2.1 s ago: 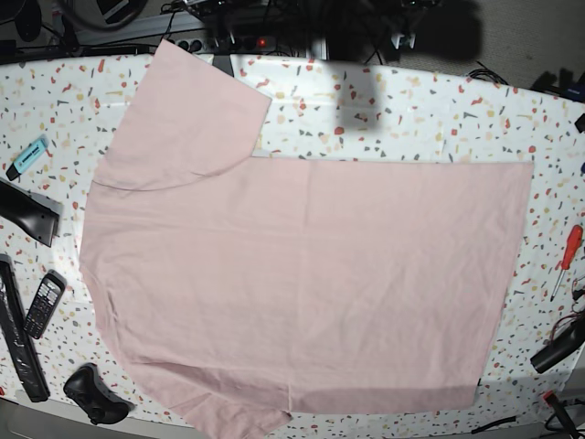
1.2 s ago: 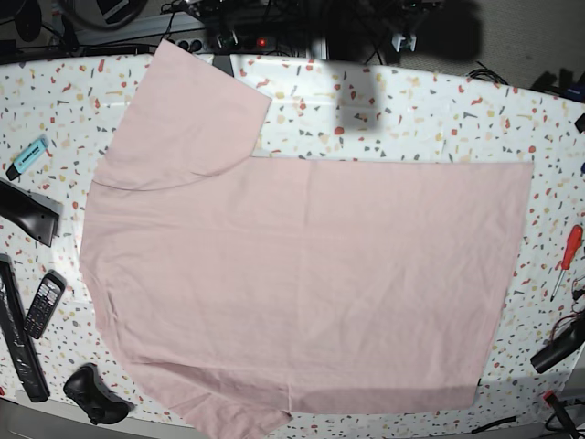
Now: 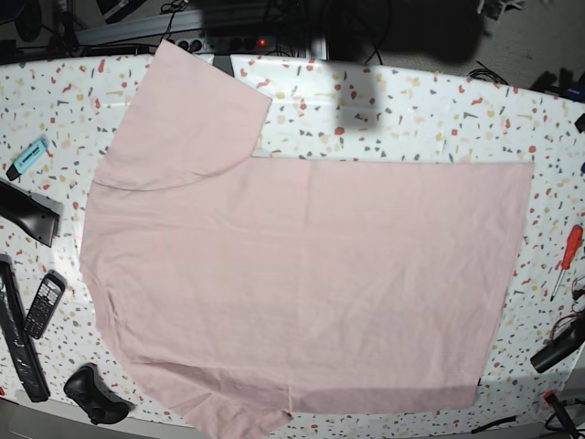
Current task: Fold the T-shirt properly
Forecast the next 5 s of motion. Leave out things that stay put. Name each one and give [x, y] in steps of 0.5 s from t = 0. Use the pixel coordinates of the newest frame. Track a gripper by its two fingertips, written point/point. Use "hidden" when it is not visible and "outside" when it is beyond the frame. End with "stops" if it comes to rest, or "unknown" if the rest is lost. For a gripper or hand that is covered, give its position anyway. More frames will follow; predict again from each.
robot's left gripper: [486, 23]/[472, 16] [511, 103]/[498, 91] [507, 158]/[498, 140] [512, 181]/[506, 164] [504, 196]/[500, 180] [512, 194]/[509, 177] [517, 194]/[516, 176] [514, 181]/[512, 164] [508, 188]/[506, 171] [506, 188]/[504, 171] [515, 199]/[515, 180]
robot's right gripper: outside/[205, 2] [210, 48]/[200, 58] [205, 73]/[195, 82] [201, 107]/[190, 115] [200, 116]/[189, 124] [196, 117]/[185, 125] stops

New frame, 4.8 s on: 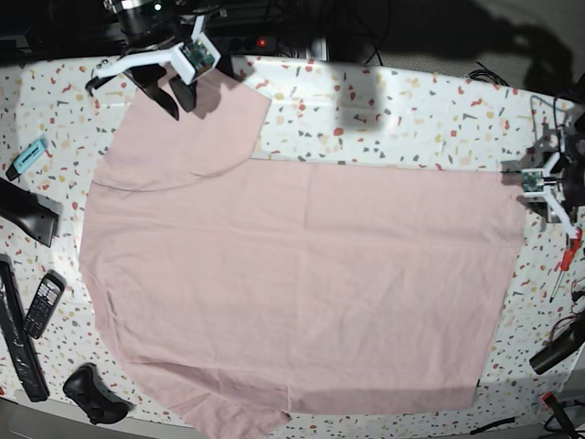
pink T-shirt: [281, 265] [281, 265] [281, 265] [281, 265] [281, 265] [277, 268] [276, 269] [276, 269] [277, 268] [286, 266] [293, 264]
robot's left gripper: [517, 202]/[517, 183] [499, 195]/[498, 178] [502, 199]/[500, 181] [503, 194]/[502, 176] [510, 204]/[509, 186] [501, 211]/[498, 195] [499, 208]/[497, 192] [489, 203]/[488, 190] [488, 202]/[488, 201] [522, 222]/[522, 221] [518, 195]/[518, 194]
robot's right gripper: [194, 116]/[183, 124] [194, 116]/[183, 124] [194, 116]/[183, 124] [194, 116]/[183, 124] [194, 117]/[183, 125] [193, 116]/[182, 124] [193, 116]/[182, 124] [193, 116]/[182, 124] [193, 116]/[182, 124] [186, 117]/[167, 131] [175, 123]/[158, 138]

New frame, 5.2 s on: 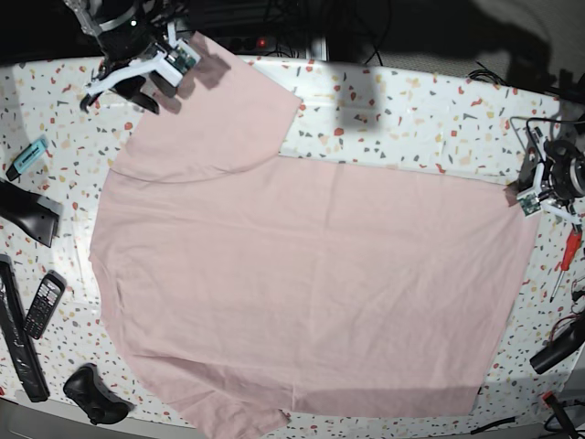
pink T-shirt: [293, 263] [293, 263] [293, 263] [294, 264] [294, 264] [298, 262] [301, 234] [303, 218] [306, 228] [309, 240] [309, 252]
robot's left gripper: [517, 194]/[517, 193] [517, 193]/[517, 192] [518, 193]/[517, 192] [518, 193]/[517, 192] [518, 192]/[518, 192] [523, 180]/[523, 179] [534, 141]/[533, 140] [545, 127]/[545, 126] [553, 142]/[553, 141] [560, 194]/[560, 193] [566, 220]/[565, 220]
robot's right gripper: [178, 102]/[165, 119] [146, 94]/[132, 117] [154, 101]/[143, 124] [184, 108]/[175, 132] [178, 127]/[177, 128] [157, 146]/[157, 147] [146, 98]/[146, 99] [141, 62]/[141, 63] [142, 111]/[142, 112] [160, 176]/[159, 176] [149, 188]/[148, 189]

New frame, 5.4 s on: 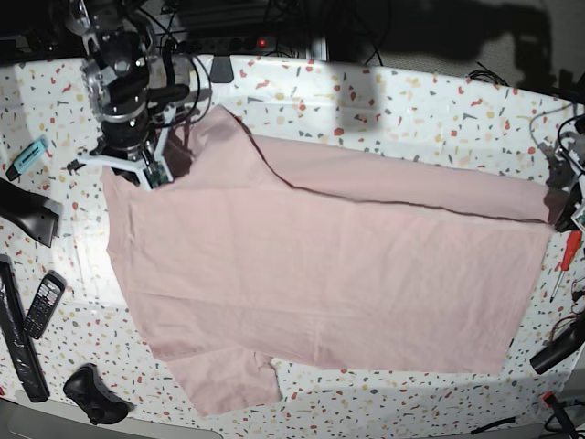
pink T-shirt: [310, 262] [309, 264] [308, 265] [308, 265] [308, 265] [308, 265] [308, 258] [305, 244] [302, 210] [306, 199] [306, 199]
robot's left gripper: [557, 233]/[556, 232] [549, 242]/[548, 242] [544, 253]/[544, 252] [531, 247]/[530, 246] [568, 262]/[554, 253] [531, 264]/[531, 263] [511, 238]/[510, 238] [498, 179]/[497, 179] [512, 136]/[511, 135] [510, 140]/[510, 139] [536, 227]/[524, 221]
robot's right gripper: [141, 193]/[140, 193] [137, 216]/[136, 217] [135, 218]/[134, 218] [130, 217]/[126, 219] [122, 240]/[103, 247] [129, 228]/[129, 228] [152, 198]/[152, 198] [145, 155]/[145, 155] [129, 128]/[129, 128] [108, 143]/[108, 143] [86, 227]/[76, 227]

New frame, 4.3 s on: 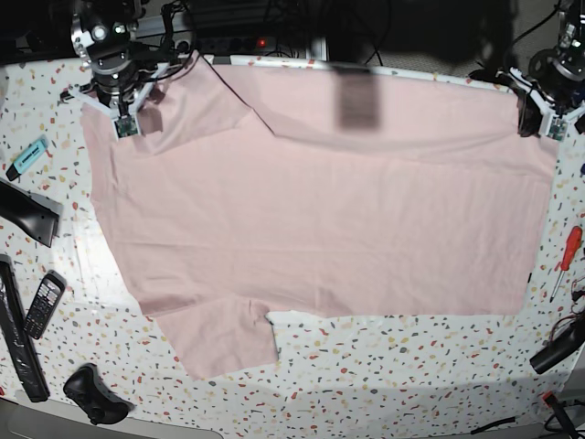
robot's left gripper: [514, 130]/[513, 129] [528, 192]/[517, 186] [548, 260]/[537, 258] [550, 319]/[539, 320] [524, 289]/[514, 290] [525, 276]/[514, 277] [503, 276]/[503, 276] [504, 275]/[503, 275] [504, 275]/[503, 275] [504, 276]/[504, 276] [508, 292]/[507, 292]
robot's right gripper: [126, 120]/[126, 120] [90, 184]/[80, 185] [93, 246]/[70, 244] [108, 286]/[84, 282] [113, 280]/[88, 276] [114, 278]/[90, 275] [101, 313]/[76, 309] [106, 348]/[85, 342] [133, 305]/[112, 304] [125, 282]/[121, 282] [131, 292]/[130, 292]

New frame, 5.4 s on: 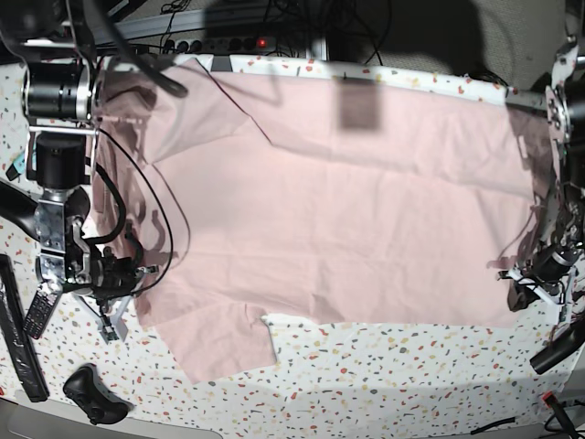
pink T-shirt: [305, 209] [305, 207] [305, 206] [305, 206] [305, 206] [305, 206] [305, 206] [307, 202] [313, 189] [316, 167] [317, 153]
robot's left gripper: [513, 315]/[512, 315] [545, 290]/[544, 290] [556, 264]/[556, 264] [549, 319]/[534, 320] [527, 297]/[512, 299] [513, 285]/[500, 286] [503, 282]/[502, 282] [519, 291]/[518, 291] [547, 274]/[546, 274] [561, 248]/[560, 248] [572, 214]/[571, 214]
robot's right gripper: [135, 298]/[134, 299] [127, 290]/[126, 290] [123, 256]/[122, 256] [125, 259]/[124, 259] [125, 257]/[124, 258] [125, 257]/[124, 258] [124, 260]/[123, 260] [127, 269]/[125, 270] [131, 251]/[130, 251] [104, 212]/[103, 212] [102, 181]/[101, 182]

